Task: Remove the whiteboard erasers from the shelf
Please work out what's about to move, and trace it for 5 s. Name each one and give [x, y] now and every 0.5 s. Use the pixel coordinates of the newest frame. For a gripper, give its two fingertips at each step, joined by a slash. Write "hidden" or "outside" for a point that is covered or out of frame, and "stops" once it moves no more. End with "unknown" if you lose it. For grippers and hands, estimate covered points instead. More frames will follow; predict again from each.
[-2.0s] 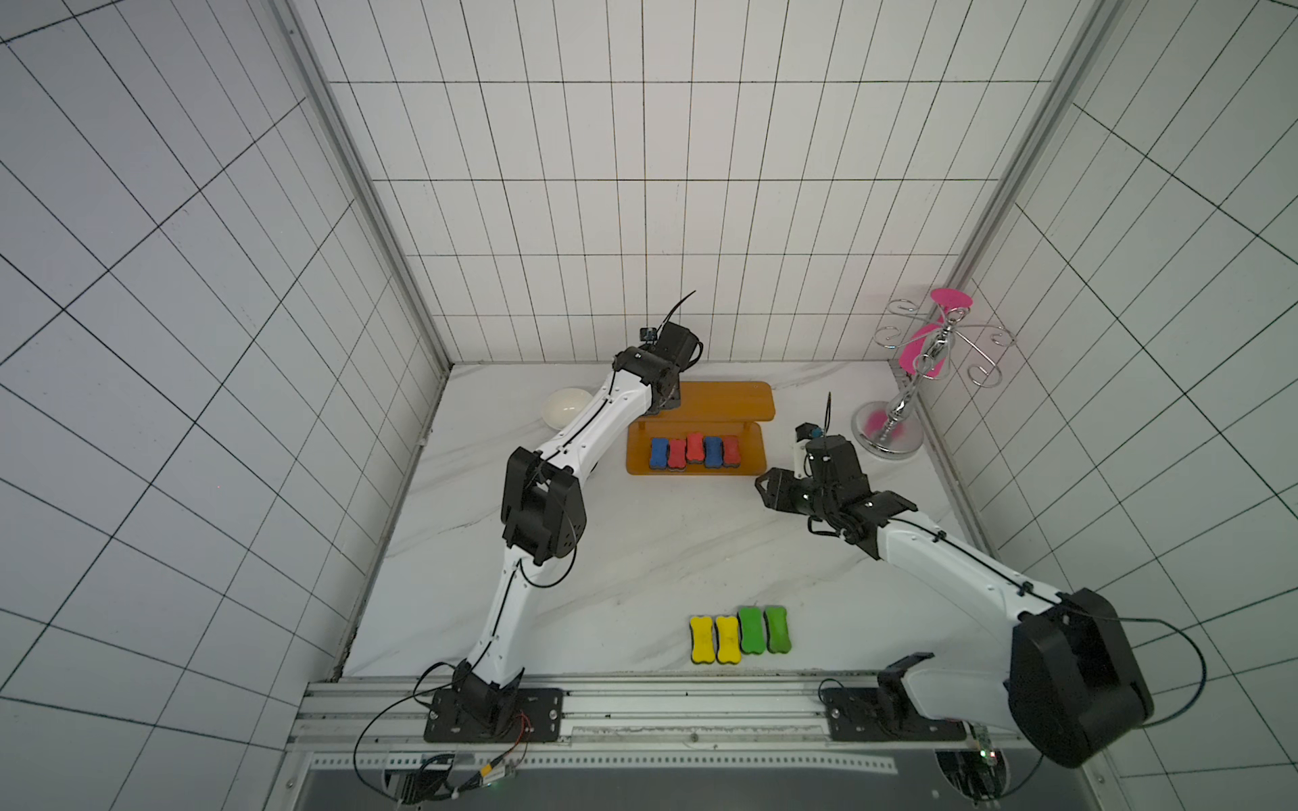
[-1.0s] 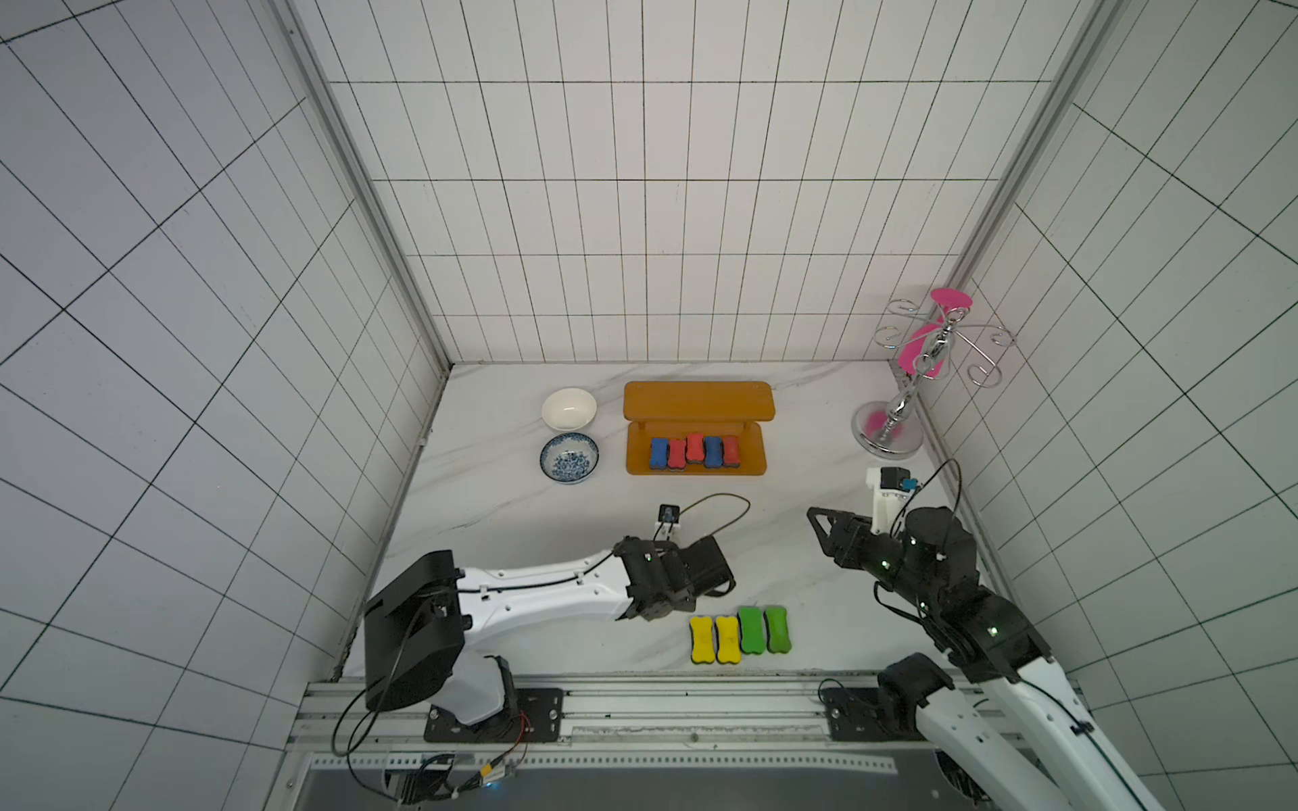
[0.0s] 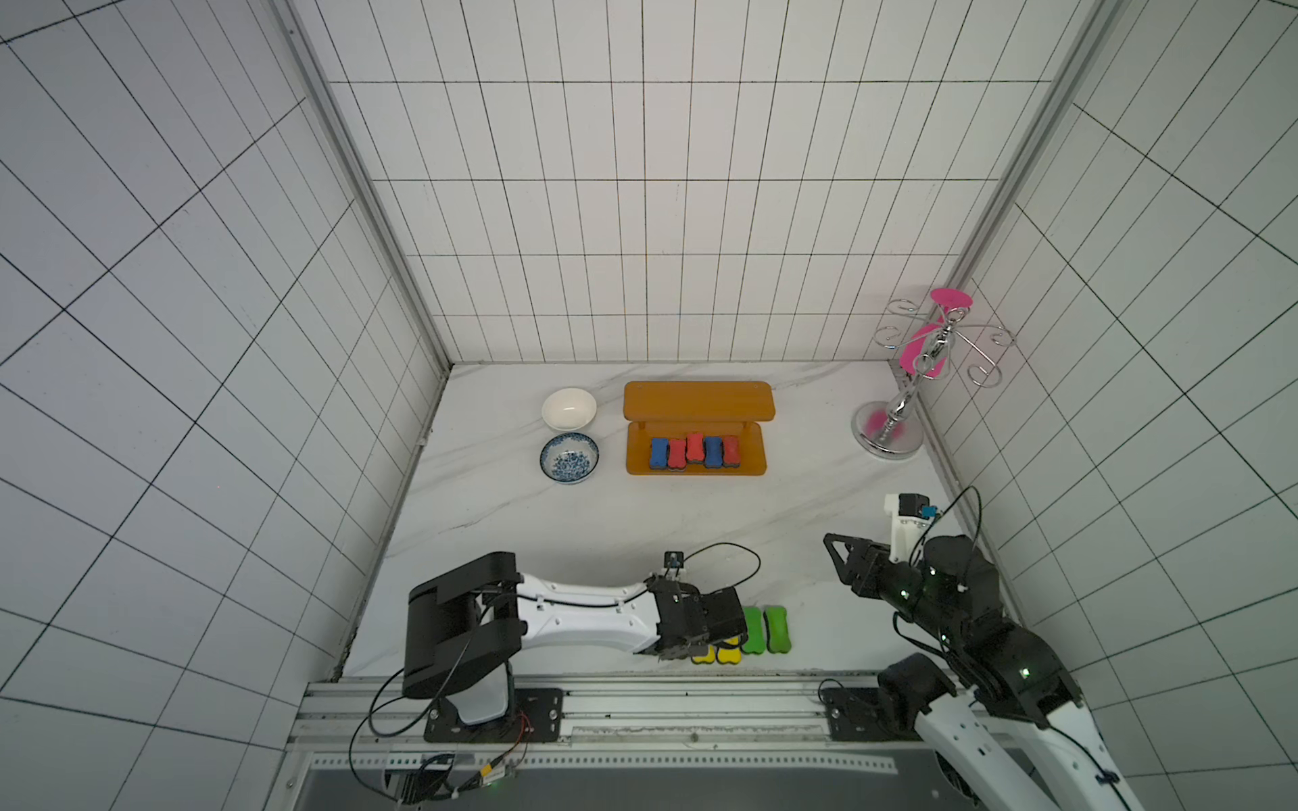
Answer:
robot's left gripper: [667, 631]/[684, 631] [661, 631]/[687, 632] [638, 541]/[669, 537] [606, 385]/[633, 372] [622, 398]/[647, 387] [630, 412]/[649, 403] [614, 427]/[644, 413] [618, 424]/[655, 411] [624, 433]/[659, 421] stops
robot's right gripper: [824, 538]/[844, 542] [823, 540]/[843, 544] [801, 515]/[824, 521] [765, 408]/[793, 414] [759, 397]/[785, 404] [751, 375]/[763, 379] [735, 361]/[751, 364] [753, 359]/[773, 361] [743, 427]/[755, 430] [742, 425]/[753, 429] [736, 418]/[746, 423]

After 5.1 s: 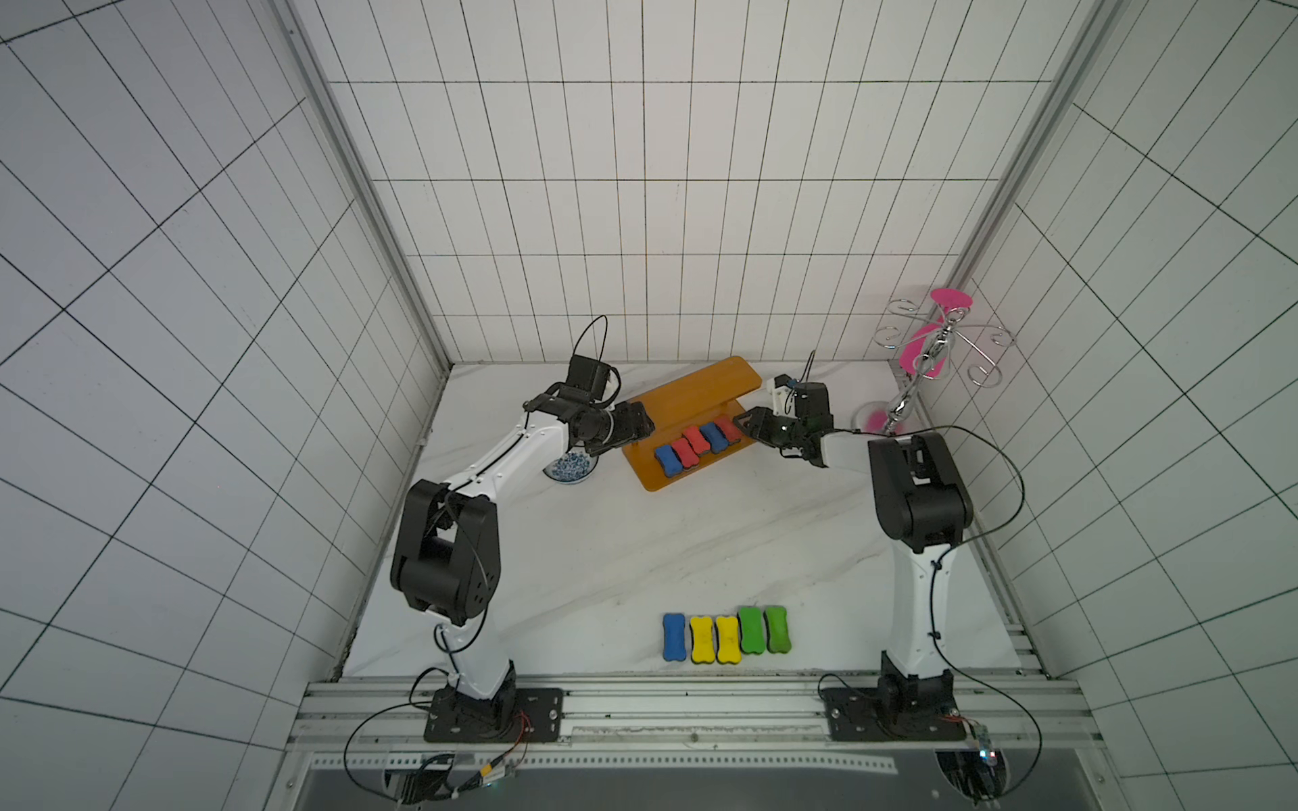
red eraser: [728, 430] [728, 430] [728, 430] [740, 453] [750, 521] [767, 566] [775, 578] stops
robot's right gripper: [734, 419]/[745, 424] [727, 422]/[737, 427] [733, 427]/[734, 427] [745, 440]/[746, 441] [758, 514]/[759, 514] [773, 564]/[774, 565] [781, 577]/[782, 577] [780, 578]/[781, 578] [777, 579]/[778, 579] [768, 556]/[783, 559] [751, 568]/[780, 563]

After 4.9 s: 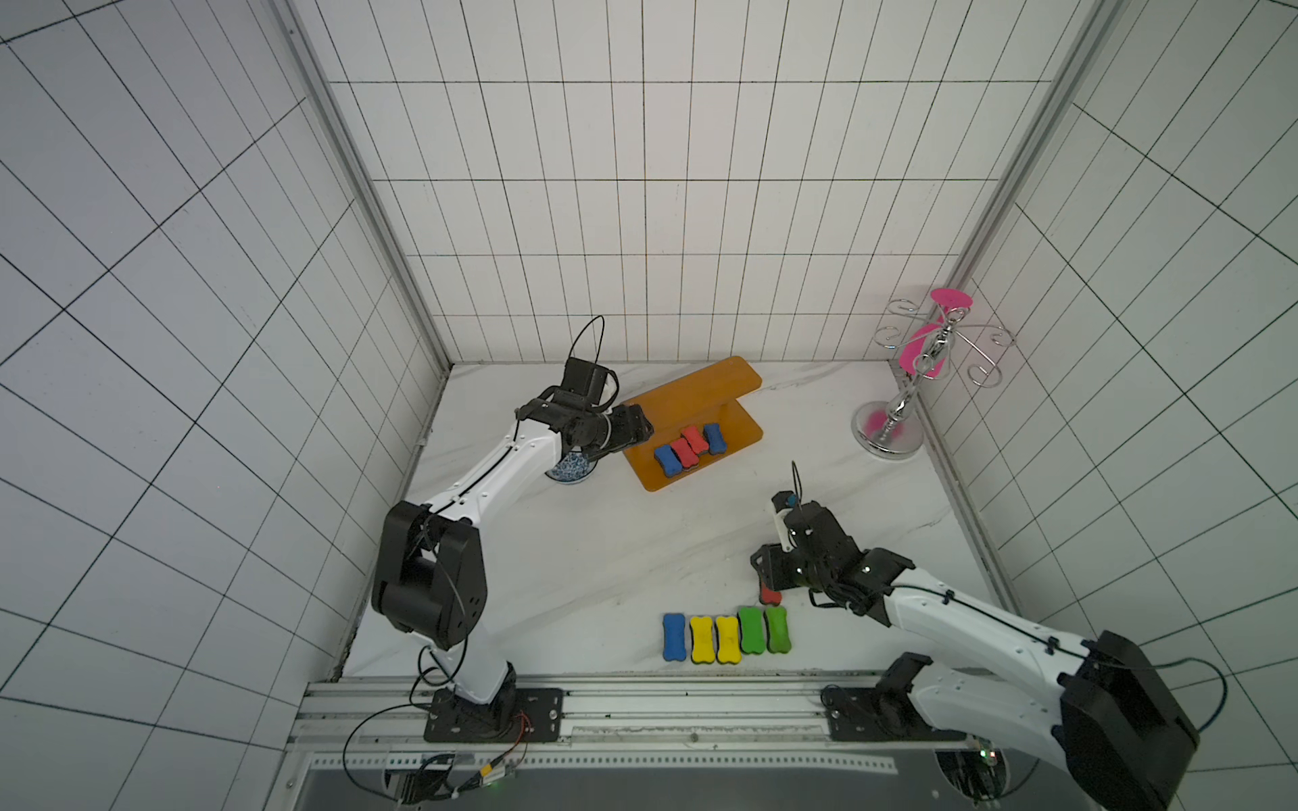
robot's right gripper: [752, 561]/[770, 558] [753, 583]/[787, 576] [756, 580]/[783, 576] [760, 580]/[782, 576] [761, 581]/[784, 578] [756, 586]/[782, 584] [755, 587]/[780, 585] [768, 576]/[795, 574] [732, 463]/[749, 466] [725, 431]/[738, 436] [716, 430]/[727, 436]

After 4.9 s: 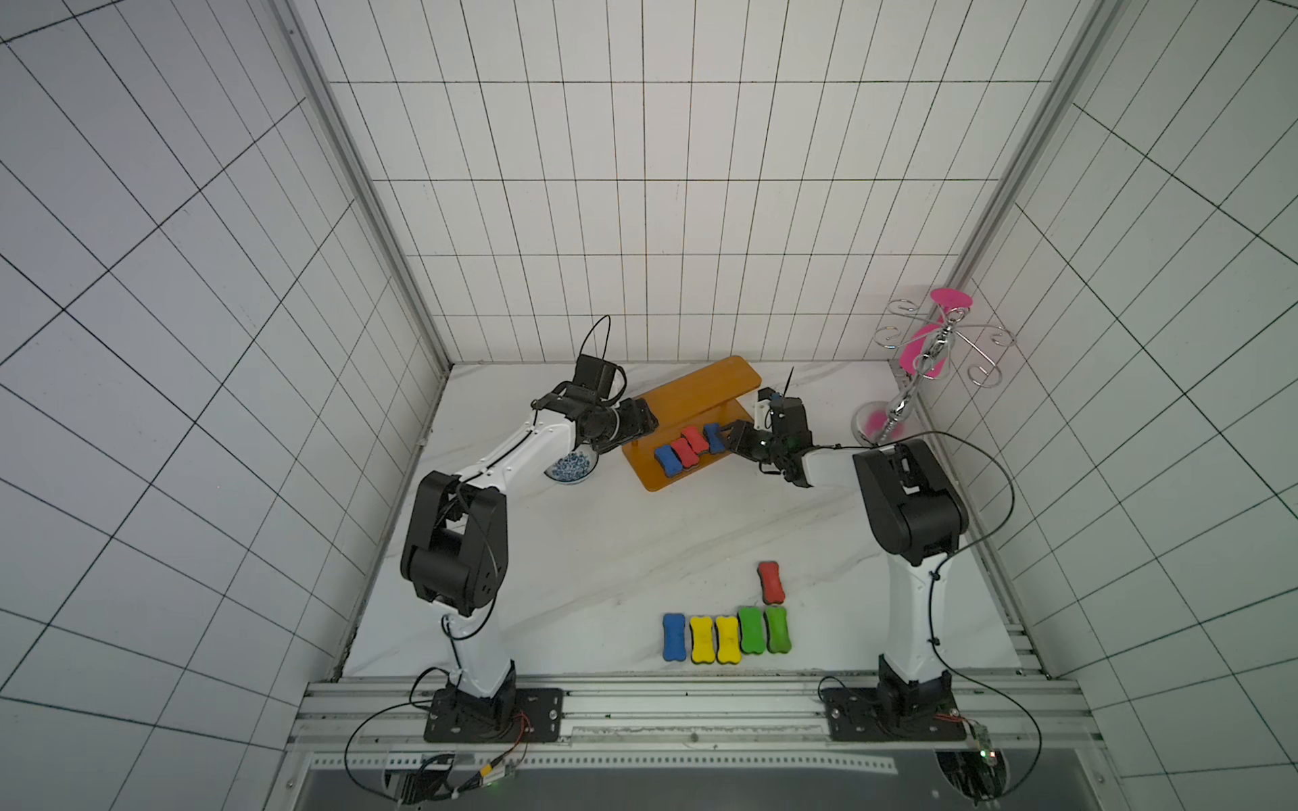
blue eraser: [714, 438] [714, 438] [724, 438] [733, 512] [741, 574] [743, 584] stops
robot's left gripper: [626, 437]/[657, 423] [626, 437]/[656, 423] [621, 436]/[651, 422] [623, 453]/[655, 440] [616, 469]/[649, 457] stops
robot's right gripper: [717, 430]/[729, 436] [719, 431]/[722, 433] [730, 431]/[731, 432] [745, 494]/[746, 495] [745, 568]/[746, 568] [750, 579]/[751, 580] [752, 581]/[755, 583] [751, 584]/[761, 587] [764, 568]/[781, 573] [767, 582]/[793, 591] [763, 581]/[786, 589]

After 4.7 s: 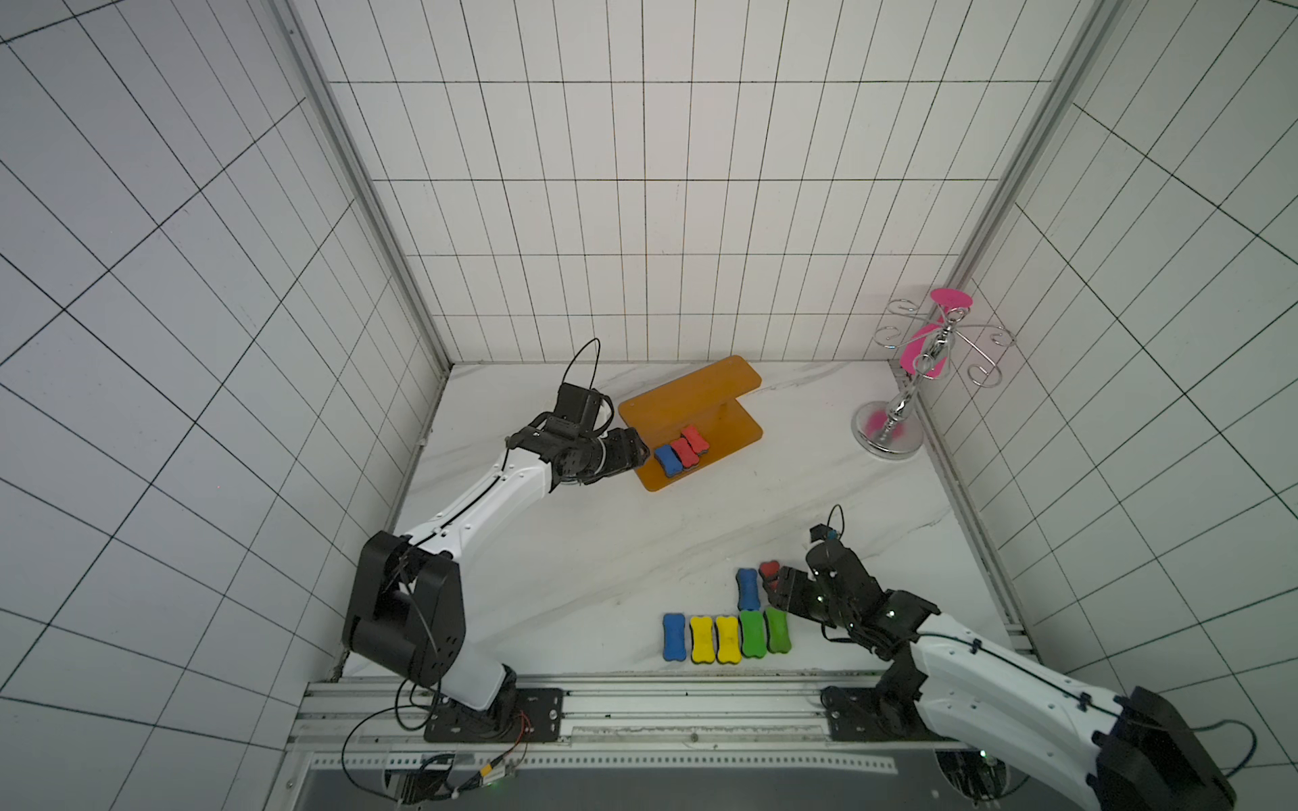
red eraser: [696, 440] [696, 440] [696, 440] [696, 440] [696, 440] [696, 440] [702, 478] [708, 516] [714, 554] [718, 572] [722, 590]
robot's right gripper: [764, 583]/[789, 591] [765, 582]/[788, 589] [730, 474]/[746, 480] [721, 432]/[730, 440] [706, 428]/[713, 436] [697, 432]/[704, 439] [707, 438]/[708, 439] [731, 457]/[731, 458] [723, 550]/[724, 551] [730, 584]/[731, 585] [730, 590]/[732, 590]

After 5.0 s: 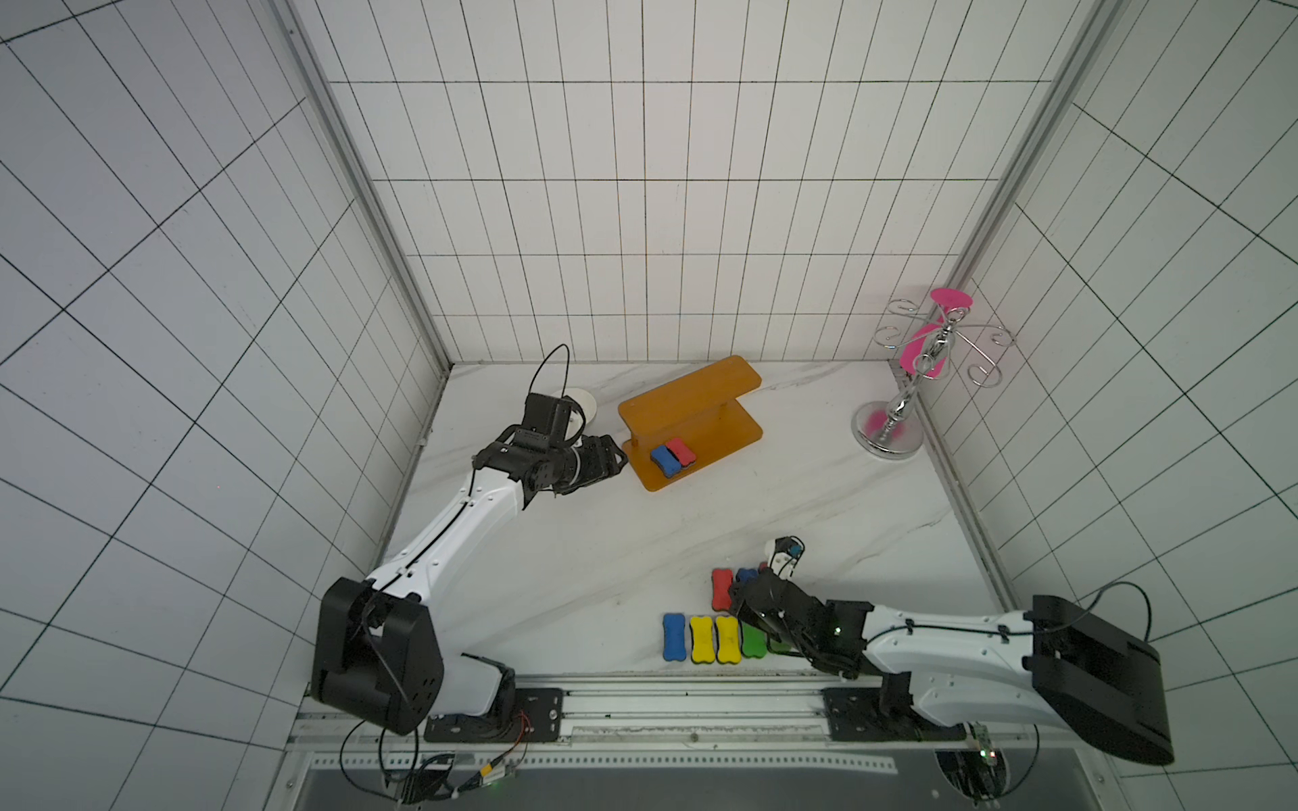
robot's left gripper: [594, 472]/[626, 459] [596, 472]/[627, 459] [599, 473]/[631, 460] [601, 473]/[632, 460] [600, 473]/[631, 460] [600, 474]/[631, 460] [600, 474]/[631, 460] [601, 474]/[632, 460] [604, 473]/[635, 459] [609, 451]/[640, 437] [604, 448]/[634, 432]
robot's right gripper: [730, 590]/[732, 590] [731, 592]/[733, 593] [732, 593]/[736, 595] [726, 593]/[735, 596] [691, 595]/[698, 595] [696, 602]/[704, 602] [698, 602]/[705, 602] [700, 603]/[707, 604] [702, 602]/[710, 602] [709, 514]/[719, 516] [725, 450]/[731, 455]

